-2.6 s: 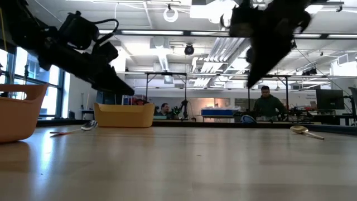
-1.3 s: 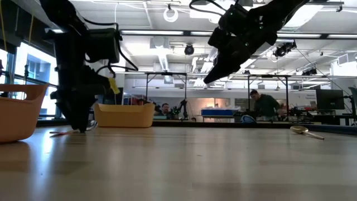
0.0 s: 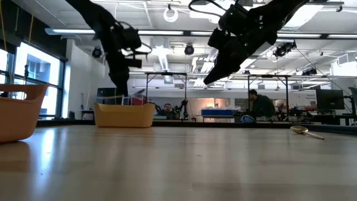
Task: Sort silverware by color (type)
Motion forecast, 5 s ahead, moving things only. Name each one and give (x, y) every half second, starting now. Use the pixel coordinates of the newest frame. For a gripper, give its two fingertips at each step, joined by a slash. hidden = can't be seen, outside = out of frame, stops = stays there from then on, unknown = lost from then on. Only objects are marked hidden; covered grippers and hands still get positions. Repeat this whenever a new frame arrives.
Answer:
gold spoon: (305, 132) (305, 132) (305, 132) (306, 132) (310, 133) (271, 114) (215, 54) (205, 24) (202, 18) (199, 18) (167, 18)
robot's left gripper: (126, 94)/(126, 94) (125, 116)/(125, 116) (137, 108)/(138, 109) (146, 82)/(147, 83) (134, 65)/(135, 64) (137, 58)/(137, 56) (150, 40)/(149, 32) (190, 31)/(190, 23) (204, 20)/(203, 12) (208, 13)/(208, 13) (186, 30)/(186, 30)
robot's right gripper: (204, 83)/(204, 83) (204, 83)/(204, 83) (218, 87)/(218, 87) (282, 116)/(283, 116) (308, 139)/(315, 138) (260, 121)/(260, 121) (210, 43)/(210, 43) (200, 13)/(200, 13) (199, 5)/(199, 5) (199, 4)/(199, 4) (208, 20)/(211, 24)

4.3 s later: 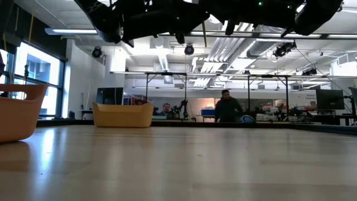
gold spoon: (202, 17) (195, 20) (125, 16) (67, 20) (4, 51) hidden hidden hidden hidden hidden hidden
robot's left gripper: (209, 15)/(209, 9) (201, 24)/(201, 24) (139, 24)/(139, 24) (60, 30)/(61, 30) outside outside outside (135, 17)/(135, 17) (156, 43)/(156, 43) (133, 58)/(133, 58) (115, 66)/(115, 66)
robot's right gripper: (199, 2)/(199, 2) (200, 14)/(202, 18) (215, 31)/(217, 32) (221, 48)/(221, 48) (221, 47)/(221, 47) (221, 49)/(221, 49) (221, 51)/(221, 51) (233, 53)/(233, 53) (250, 56)/(250, 56) (261, 65)/(261, 65) (270, 59)/(270, 59)

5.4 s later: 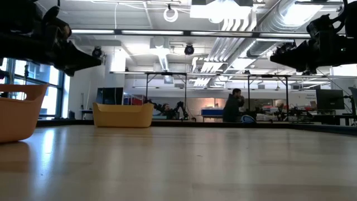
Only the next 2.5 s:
robot's right gripper: (271, 59)/(271, 59) (269, 66)/(269, 66) stops

